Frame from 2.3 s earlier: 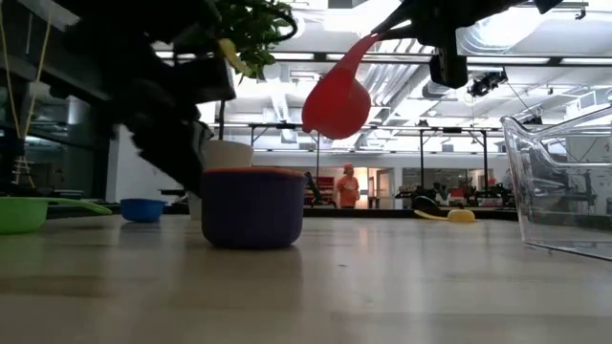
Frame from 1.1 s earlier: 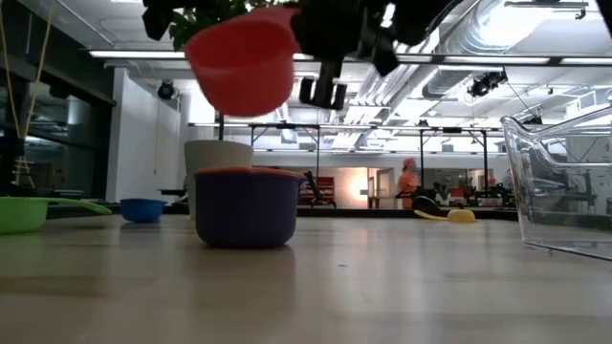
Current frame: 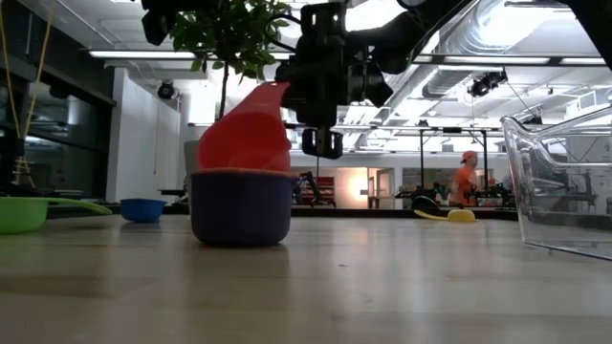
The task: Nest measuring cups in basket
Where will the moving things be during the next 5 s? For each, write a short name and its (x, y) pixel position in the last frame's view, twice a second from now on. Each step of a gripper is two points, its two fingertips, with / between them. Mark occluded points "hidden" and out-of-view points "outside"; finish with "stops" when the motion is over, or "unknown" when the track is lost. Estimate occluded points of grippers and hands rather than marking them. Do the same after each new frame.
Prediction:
red measuring cup: (245, 140) (245, 140) (245, 140) (245, 140) (245, 140) (246, 141) (244, 109) (249, 70) (233, 134) (241, 151) (240, 172)
robot's right gripper: (279, 80)/(280, 102) (285, 70)/(287, 102) (329, 55)/(333, 90) (289, 82)/(303, 117) (254, 90)/(270, 126) (257, 96)/(258, 98) (261, 60)/(261, 60) (261, 25)/(261, 25) (248, 90)/(248, 90) (252, 104)/(253, 107) (269, 112)/(278, 149)

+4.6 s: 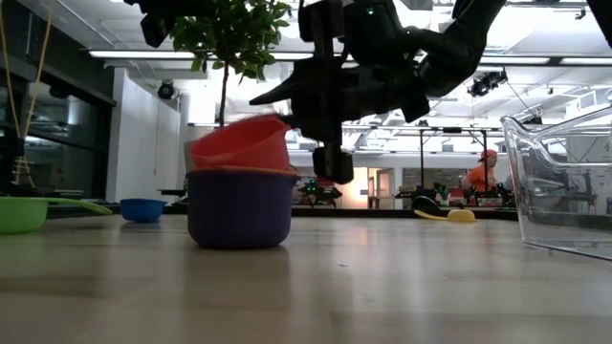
red measuring cup: (243, 156) (241, 178) (243, 193) stops
teal measuring cup: hidden hidden hidden hidden hidden hidden hidden hidden hidden (16, 75) (46, 50)
robot's left gripper: (217, 12)/(217, 12) (216, 13)/(216, 13) (216, 12)/(216, 12) (214, 12)/(214, 12) (199, 17)/(199, 16) outside outside outside outside outside (51, 81)/(51, 81)
robot's right gripper: (253, 106)/(255, 119) (282, 112)/(292, 148) (350, 97)/(360, 126) (441, 96)/(450, 115) (393, 62)/(402, 92) (390, 58)/(398, 88) (393, 62)/(401, 93) (394, 67)/(403, 97) stops

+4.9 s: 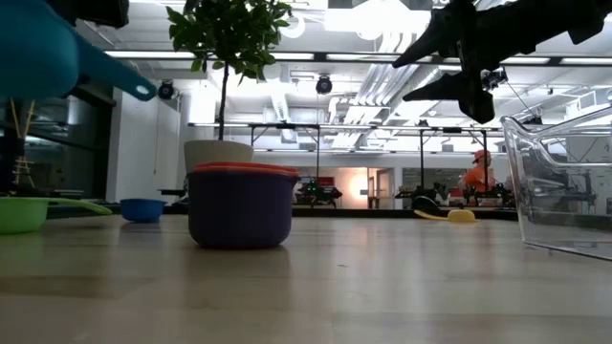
teal measuring cup: (44, 54) (52, 38) (56, 29) (61, 21) (98, 44) (171, 83) (229, 99) (256, 95) (283, 90) (296, 89) (255, 105)
robot's left gripper: (48, 84)/(48, 84) (56, 67)/(56, 66) (62, 61)/(62, 60) (72, 49)/(71, 48) (104, 68)/(104, 68) (190, 111)/(190, 110) (225, 115)/(225, 115) (233, 112)/(234, 111) (202, 89)/(205, 74) outside outside
robot's right gripper: (394, 67)/(403, 97) (395, 69)/(404, 99) (395, 70)/(404, 100) (395, 70)/(404, 100) (391, 64)/(402, 96) (321, 51)/(329, 86) (257, 72)/(269, 107) (257, 87)/(262, 98) (286, 89)/(286, 90) (303, 74)/(303, 74) (239, 96)/(239, 96)

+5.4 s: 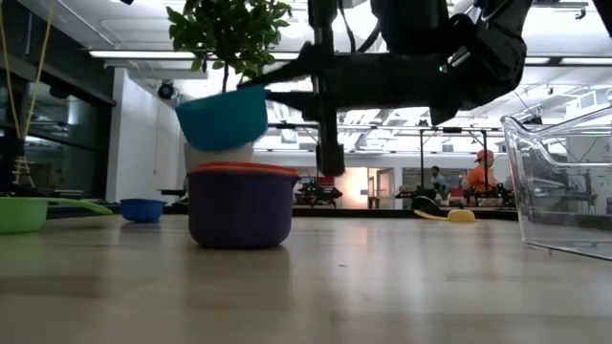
teal measuring cup: (223, 118) (234, 146) (238, 162) (239, 182) stops
robot's left gripper: outside outside outside outside outside outside (124, 83)/(131, 71) (54, 186)/(70, 181) (63, 195)/(80, 190) (55, 208)/(71, 206) (78, 207)/(85, 205)
robot's right gripper: (239, 88)/(239, 88) (243, 118)/(243, 118) (246, 116)/(252, 139) (303, 120)/(319, 148) (357, 97)/(374, 118) (382, 39)/(397, 57) (384, 51)/(399, 67) (384, 55)/(400, 72) stops

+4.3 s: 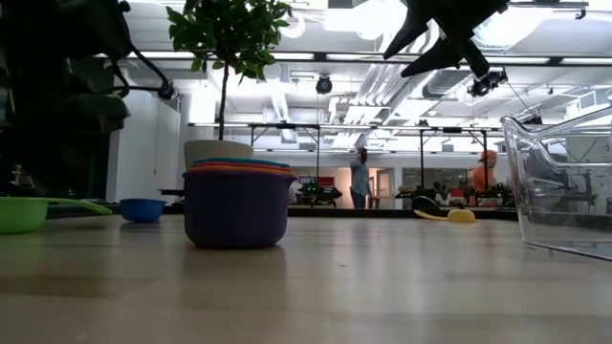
green measuring cup: (29, 213) (30, 213) (31, 213) (31, 213) (31, 214) (32, 215) (38, 220) (40, 223) (40, 223) (40, 223) (49, 217)
robot's left gripper: (63, 200)/(80, 196) (73, 208)/(88, 204) (82, 205)/(82, 205) (38, 137)/(38, 137) outside (17, 220)/(17, 220) (89, 143)/(89, 143) (3, 145)/outside (5, 184)/outside (11, 221)/outside (9, 230)/outside
robot's right gripper: (386, 58)/(401, 74) (386, 59)/(402, 75) (386, 59)/(402, 75) (367, 62)/(383, 82) (363, 74)/(379, 92) (363, 74)/(379, 92) (363, 74)/(379, 92) (362, 72)/(378, 91) (364, 75)/(380, 93) stops

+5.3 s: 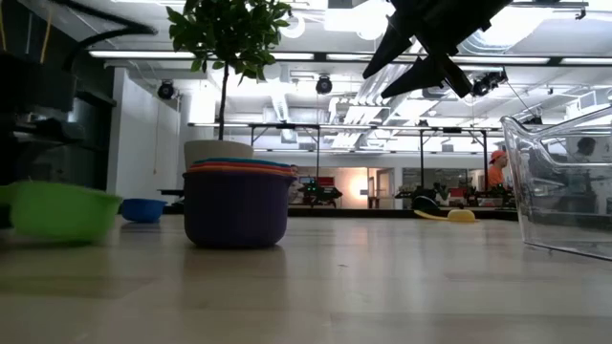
green measuring cup: (59, 210) (25, 193) (35, 208) (30, 214) (25, 220) (24, 222) (24, 222) (24, 222) (24, 220) (25, 215) (29, 221)
robot's left gripper: (2, 227)/outside (30, 147)/outside (32, 134)/(30, 134) (41, 133)/(38, 133) (47, 133)/(34, 133) (58, 133)/(19, 133) (69, 140)/outside (82, 147)/outside (53, 184)/outside (39, 226)/outside (35, 231)/outside

